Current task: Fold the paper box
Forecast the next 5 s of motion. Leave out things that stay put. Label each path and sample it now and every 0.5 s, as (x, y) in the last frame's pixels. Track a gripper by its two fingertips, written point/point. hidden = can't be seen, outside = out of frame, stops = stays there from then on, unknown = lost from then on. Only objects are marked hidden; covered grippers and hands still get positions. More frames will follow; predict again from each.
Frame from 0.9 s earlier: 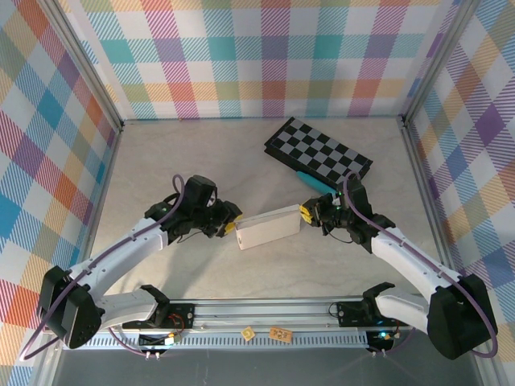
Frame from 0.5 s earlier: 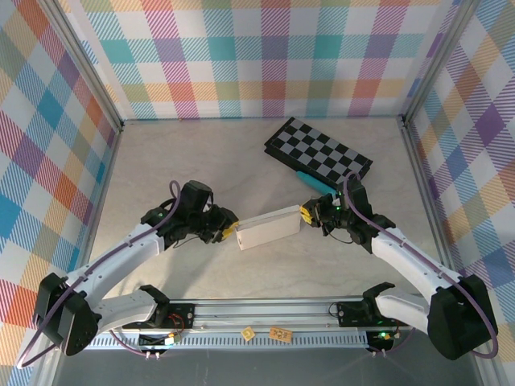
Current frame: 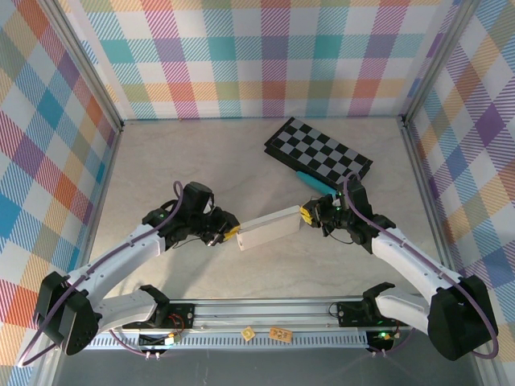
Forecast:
white paper box: (269, 228) (268, 227) (268, 227) (268, 227) (268, 227) (270, 227) (270, 225) (262, 219) (254, 212) (251, 209) (252, 208)
robot's left gripper: (235, 231)/(238, 227) (235, 233)/(239, 230) (236, 234)/(238, 233) (236, 233)/(238, 232) (237, 234)/(238, 233) (239, 231)/(240, 230) (241, 231)/(243, 230) (235, 233)/(241, 230) (212, 212)/(220, 208) (204, 216)/(211, 211) (199, 208)/(208, 202)
robot's right gripper: (301, 210)/(302, 213) (301, 210)/(302, 213) (300, 211)/(301, 212) (300, 211)/(301, 212) (300, 212)/(300, 212) (296, 211)/(308, 228) (278, 211)/(290, 232) (272, 219)/(281, 233) (265, 213)/(270, 220) (259, 200)/(265, 212) (279, 188)/(295, 211)

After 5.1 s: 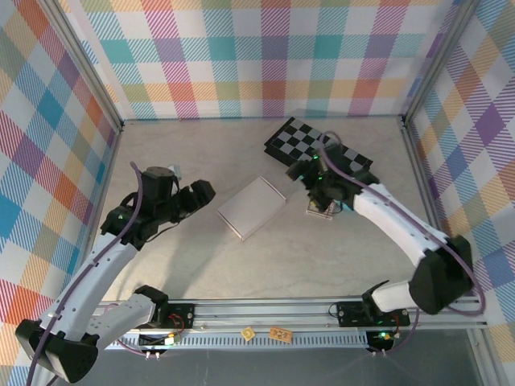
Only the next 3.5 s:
robot's left gripper: (194, 203)/(211, 191) (167, 185)/(196, 173) (137, 208)/(167, 194) (138, 210)/(168, 196) (145, 214)/(174, 204) (151, 208)/(179, 200) (160, 204)/(187, 200) (160, 190)/(187, 186)
robot's right gripper: (291, 176)/(310, 198) (369, 184)/(400, 196) (353, 196)/(382, 200) (345, 191)/(372, 193) (343, 182)/(370, 184) stops

